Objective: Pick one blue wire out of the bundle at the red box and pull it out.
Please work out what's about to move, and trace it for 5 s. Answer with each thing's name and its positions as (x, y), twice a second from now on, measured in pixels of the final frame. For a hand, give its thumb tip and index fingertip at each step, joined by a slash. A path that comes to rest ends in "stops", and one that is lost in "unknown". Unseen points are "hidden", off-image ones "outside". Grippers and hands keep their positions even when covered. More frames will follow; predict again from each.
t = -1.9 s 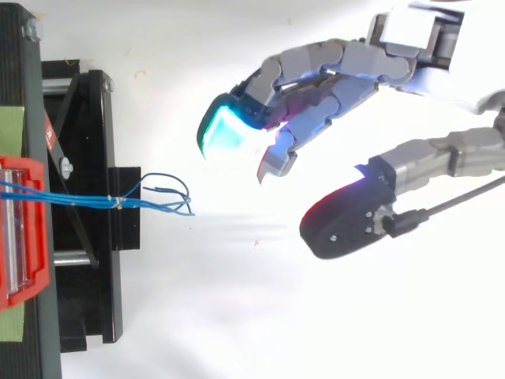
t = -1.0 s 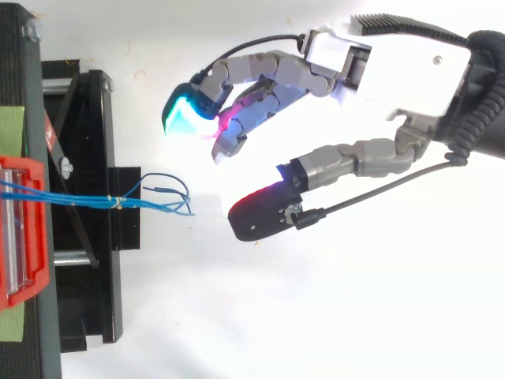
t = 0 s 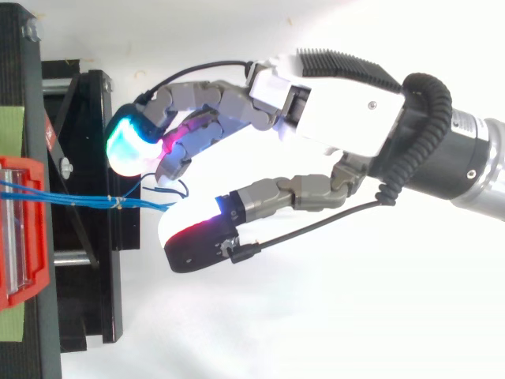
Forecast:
five-fingered robot hand: (160, 236)/(123, 174) (129, 265)/(101, 204) (111, 279)/(89, 223) (107, 272)/(81, 220) (109, 253)/(87, 212) (111, 246)/(96, 217) (120, 245)/(105, 220) (127, 238)/(112, 213) (130, 227)/(113, 202) (130, 219)/(112, 194) (126, 215)/(105, 190)

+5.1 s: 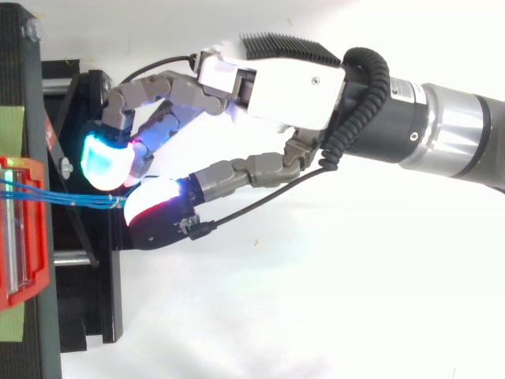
bundle of blue wires: (99, 201) (99, 201) (99, 201) (99, 201) (99, 201) (99, 201) (103, 202) (113, 207) (145, 194) (173, 192) (178, 196)
five-fingered robot hand: (125, 215)/(104, 189) (133, 237)/(106, 206) (127, 219)/(103, 190) (126, 226)/(100, 195) (122, 246)/(95, 210) (118, 233)/(99, 217) (121, 225)/(110, 224) (142, 233)/(131, 230) (206, 233)/(194, 221) (252, 233)/(244, 210) (259, 234)/(257, 213)

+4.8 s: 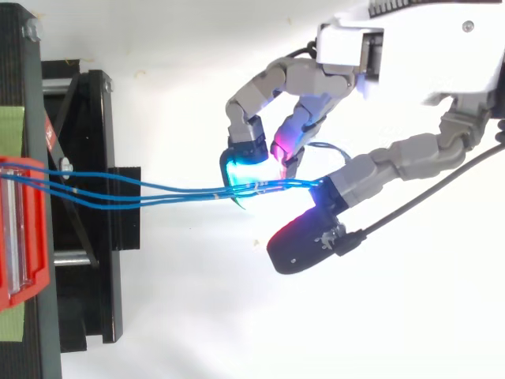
bundle of blue wires: (178, 195) (178, 197) (178, 198) (179, 194) (180, 190) (188, 180) (194, 174) (193, 174) (191, 172) stops
five-fingered robot hand: (260, 236)/(257, 213) (257, 230)/(256, 213) (254, 224)/(255, 212) (252, 224)/(257, 211) (250, 222)/(256, 210) (246, 211)/(253, 201) (248, 206)/(255, 195) (263, 219)/(253, 195) (252, 208)/(252, 189) stops

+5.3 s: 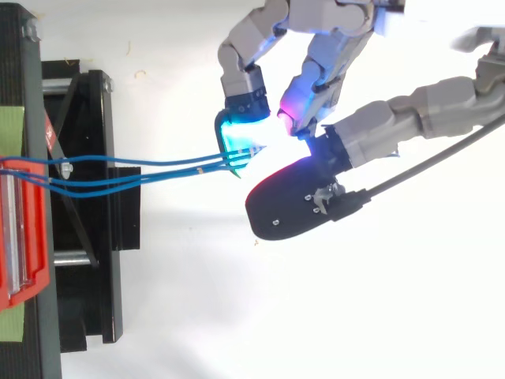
bundle of blue wires: (191, 168) (193, 168) (193, 168) (193, 168) (193, 169) (193, 171) (194, 173) (194, 176) (193, 179) stops
five-fingered robot hand: (240, 191)/(253, 182) (242, 188)/(255, 180) (241, 185)/(255, 177) (241, 183)/(256, 175) (241, 183)/(255, 176) (241, 184)/(255, 176) (242, 186)/(255, 177) (244, 193)/(256, 181) (245, 201)/(256, 186) (241, 209)/(256, 193) (253, 226)/(264, 199)

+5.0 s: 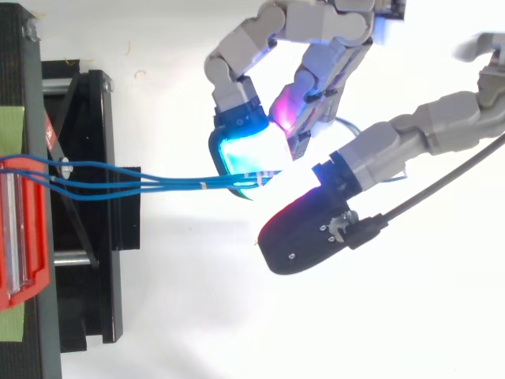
bundle of blue wires: (194, 183) (196, 190) (198, 197) (201, 203) (203, 207) (204, 210) (203, 215) (204, 218) (208, 229) (209, 230) (211, 233)
five-fingered robot hand: (253, 226)/(264, 199) (255, 232)/(265, 207) (257, 238)/(267, 215) (258, 245)/(270, 224) (262, 253)/(275, 231) (275, 260)/(277, 235) (294, 270)/(275, 239) (276, 258)/(278, 240) (272, 266)/(285, 251) (277, 276)/(288, 256) (283, 283)/(292, 260)

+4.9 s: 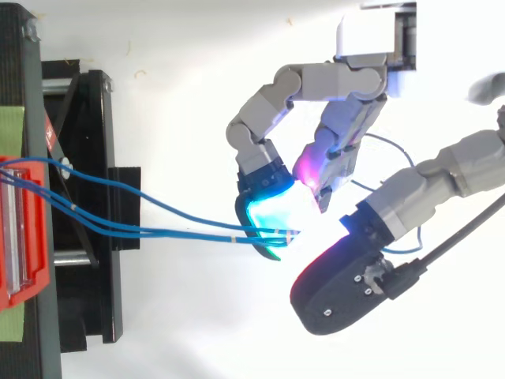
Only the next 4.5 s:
bundle of blue wires: (211, 232) (211, 237) (205, 257) (205, 258) (206, 259) (211, 255) (211, 253) (211, 247) (208, 244) (209, 249)
five-fingered robot hand: (282, 282)/(292, 258) (287, 288)/(294, 267) (288, 291)/(279, 280) (283, 288)/(282, 284) (279, 287)/(287, 285) (280, 290)/(291, 280) (284, 292)/(293, 279) (280, 287)/(291, 273) (281, 282)/(291, 274) (289, 287)/(294, 280)

